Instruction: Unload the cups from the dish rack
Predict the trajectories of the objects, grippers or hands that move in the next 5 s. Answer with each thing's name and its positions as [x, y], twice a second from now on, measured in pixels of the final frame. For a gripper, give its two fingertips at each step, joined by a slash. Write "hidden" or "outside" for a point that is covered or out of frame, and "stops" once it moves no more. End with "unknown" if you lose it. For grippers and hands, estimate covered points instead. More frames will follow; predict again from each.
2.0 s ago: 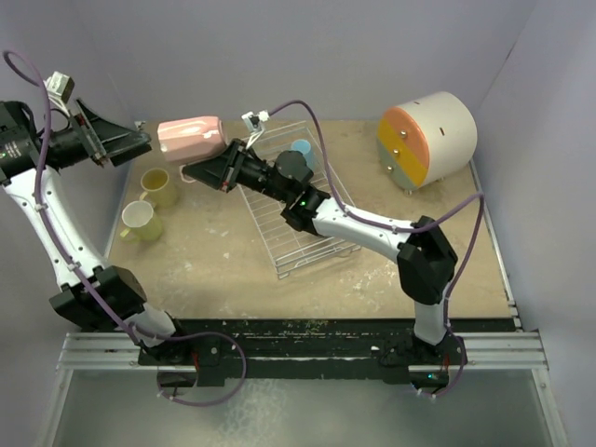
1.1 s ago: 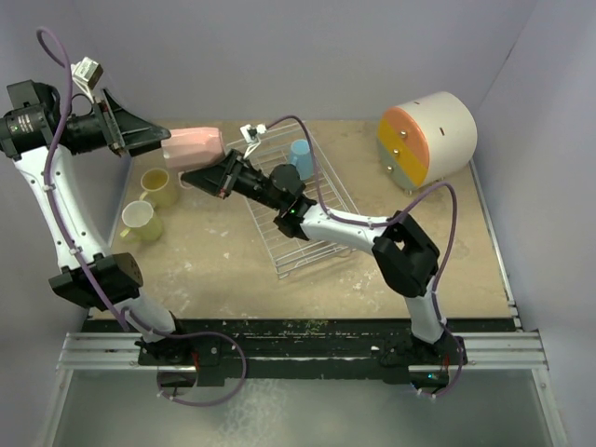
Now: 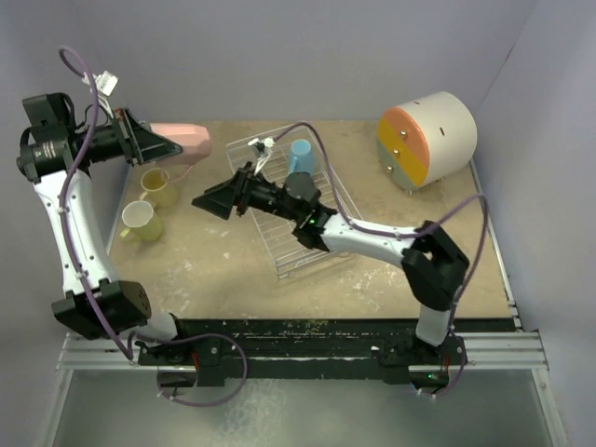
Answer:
pink mug: [179, 145] [178, 166] [188, 178] [193, 181] [197, 184] [199, 184] stops
robot's left gripper: [180, 143]/[181, 144] [185, 163]/[187, 163] [198, 177]/[200, 178] [206, 188]/[208, 189] [211, 193]/[213, 194] [202, 179]/[221, 192] [190, 154]/[215, 172] [185, 145]/[213, 163] [189, 160]/[216, 178] [192, 163]/[218, 181] [198, 169]/[224, 182]
robot's right gripper: [194, 199]/[205, 191] [250, 185]/[267, 174] [257, 194]/[278, 186] [260, 194]/[282, 187] [264, 194]/[287, 189] [266, 194]/[291, 190] [267, 177]/[298, 178] [277, 172]/[304, 173] [282, 167]/[304, 169] [302, 175]/[304, 175] [296, 181]/[300, 181]

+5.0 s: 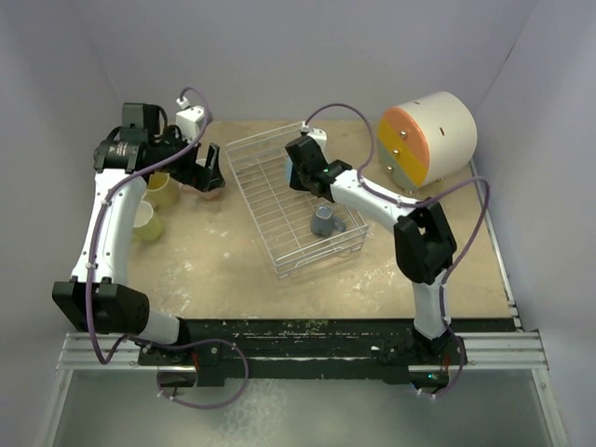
light blue mug: [298, 168] [267, 158] [269, 148] [265, 144] [251, 121] [254, 152] [245, 139] [214, 101] [197, 112] [191, 110] [185, 115]
robot's left gripper: [198, 169]/[224, 182] [207, 146]/[220, 147] [214, 135]/[216, 134] [217, 145]/[216, 139] [220, 151]/[215, 138] [195, 154]/[189, 139] [195, 155]/[187, 137] [190, 138]/[175, 117] [183, 121]/[164, 98] [174, 106]/[165, 97] [174, 102]/[173, 100]
robot's right gripper: [295, 180]/[298, 180] [266, 169]/[268, 169] [252, 150]/[253, 150] [251, 153]/[251, 153] [235, 128]/[235, 128] [243, 172]/[244, 172] [233, 145]/[234, 145] [194, 117]/[193, 117] [191, 124]/[191, 124] [194, 127]/[193, 127] [183, 145]/[182, 145]

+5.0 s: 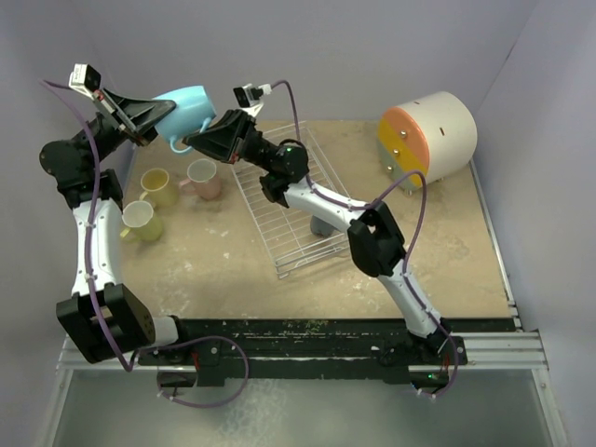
light blue mug: [184, 115] [183, 115] [161, 115] [164, 203] [155, 243] [150, 252] [146, 255] stops
robot's left gripper: [174, 102]/[173, 101] [176, 103]/[175, 102] [169, 109]/[170, 109] [187, 209]/[188, 210] [172, 248]/[173, 249] [162, 255]/[163, 256] [157, 262]/[158, 263] [151, 250]/[159, 258] [135, 225]/[158, 249] [142, 218]/[165, 242] [151, 216]/[174, 238]
robot's right gripper: [183, 146]/[182, 146] [192, 180]/[187, 182] [262, 137]/[271, 135] [283, 156]/[309, 156] [313, 164]/[342, 167] [306, 177]/[336, 183] [295, 187]/[330, 193] [307, 204]/[341, 203] [311, 209]/[343, 203] [308, 218]/[336, 209] [301, 218]/[330, 210]

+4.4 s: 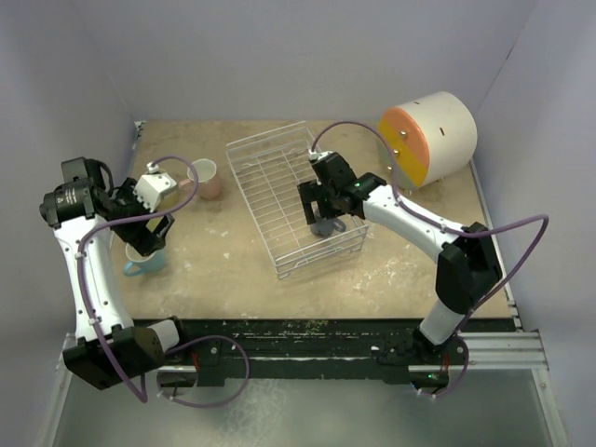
small gray mug: [326, 221] [323, 222] [320, 223] [320, 221] [305, 215] [298, 211] [270, 177] [235, 161] [202, 163] [194, 158] [195, 152]
robot's left gripper: [141, 219]/[165, 244] [151, 215]/[173, 238] [151, 216]/[175, 239] [152, 214]/[175, 236] [152, 215]/[176, 235] [157, 206]/[181, 222] [187, 170]/[196, 168] [192, 162]/[190, 153] [191, 154]/[185, 146] [191, 146]/[190, 145] [196, 141]/[197, 141]
robot's right gripper: [309, 217]/[338, 208] [300, 218]/[330, 211] [307, 227]/[335, 219] [313, 228]/[332, 221] [309, 227]/[310, 227] [301, 224]/[303, 224] [274, 196]/[275, 195] [238, 181]/[239, 181] [206, 183]/[207, 183] [195, 184]/[196, 184] [198, 190]/[201, 189]

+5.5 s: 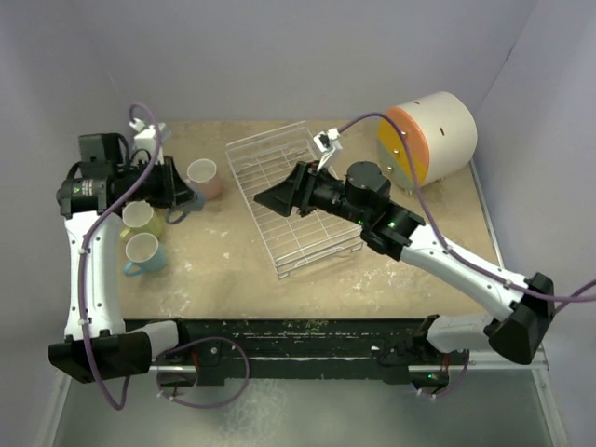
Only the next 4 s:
small gray mug: [186, 202] [188, 233] [194, 233] [201, 233] [206, 227] stops
robot's left gripper: [194, 194]/[197, 194] [202, 233]/[204, 234] [208, 234]/[210, 236] [214, 235]/[216, 236] [203, 215]/[225, 230] [178, 186]/[209, 201] [192, 233]/[220, 243] [177, 233]/[208, 238] [176, 237]/[207, 242]
robot's right gripper: [255, 197]/[269, 193] [278, 200]/[296, 197] [281, 201]/[302, 198] [294, 198]/[316, 196] [294, 205]/[321, 201] [327, 200]/[360, 203] [393, 208]/[425, 223] [388, 211]/[420, 228] [392, 215]/[422, 232]

